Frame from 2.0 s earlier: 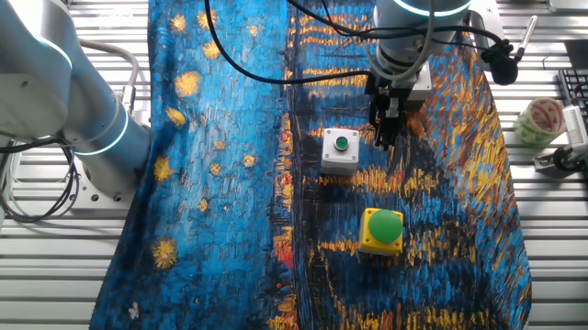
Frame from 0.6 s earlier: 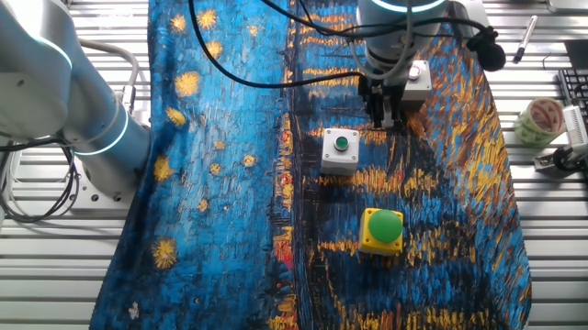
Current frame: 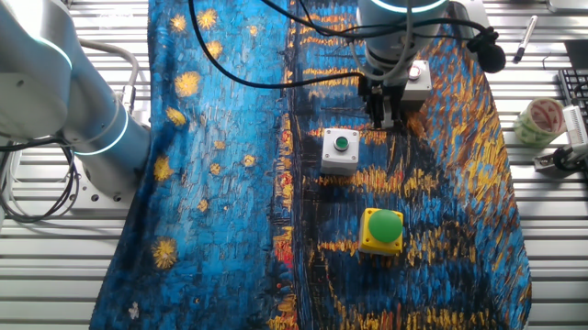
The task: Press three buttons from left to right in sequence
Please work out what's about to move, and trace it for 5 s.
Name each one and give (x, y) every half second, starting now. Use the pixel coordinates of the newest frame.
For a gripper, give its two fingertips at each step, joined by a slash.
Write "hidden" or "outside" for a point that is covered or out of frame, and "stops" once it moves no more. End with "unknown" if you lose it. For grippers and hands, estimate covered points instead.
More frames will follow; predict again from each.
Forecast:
gripper: (376, 123)/(376, 123) (376, 123)/(376, 123) (374, 120)/(375, 127) (371, 119)/(373, 129) (356, 121)/(358, 130) (352, 122)/(354, 131) (352, 127)/(353, 136) (354, 125)/(355, 135) (352, 126)/(353, 135) (355, 128)/(356, 136) (361, 136)/(361, 136)

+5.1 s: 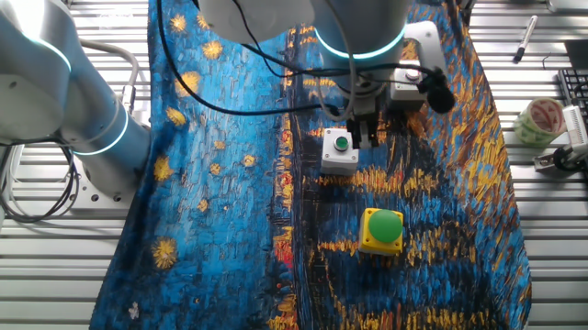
gripper: (362, 138)/(362, 138) (367, 145)/(367, 145) (370, 164)/(370, 164) (376, 177)/(376, 177) (376, 180)/(376, 180) (369, 180)/(369, 180) stops

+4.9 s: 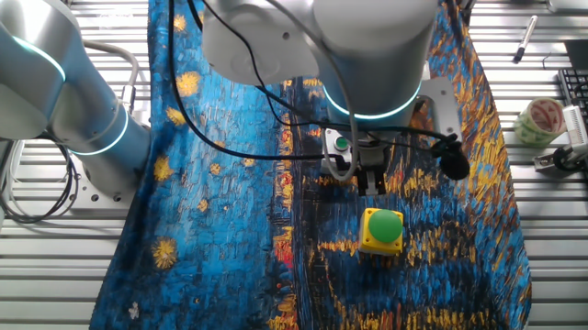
gripper: (369, 180)/(369, 180) (369, 179)/(369, 179) (368, 180)/(368, 180) (371, 187)/(371, 187) (378, 202)/(378, 202) (386, 212)/(386, 212) (389, 215)/(389, 215) (392, 218)/(392, 218) stops

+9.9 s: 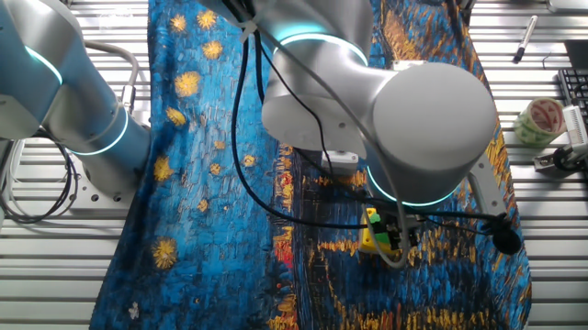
gripper: (391, 225)/(391, 225) (391, 225)/(391, 225) (390, 225)/(390, 225) (390, 224)/(390, 224) (389, 221)/(389, 221) (388, 219)/(388, 219) (387, 219)/(387, 219) (387, 218)/(387, 218) (387, 215)/(389, 222) (384, 203)/(391, 233) (381, 190)/(396, 243)

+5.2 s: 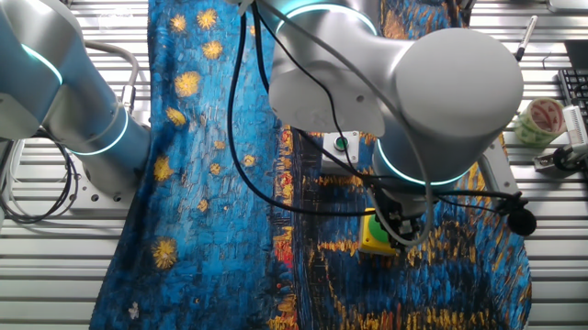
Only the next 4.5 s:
gripper: (381, 196)/(393, 239) (377, 194)/(388, 236) (375, 183)/(382, 224) (377, 171)/(380, 212) (376, 169)/(378, 210) (369, 176)/(371, 207) stops

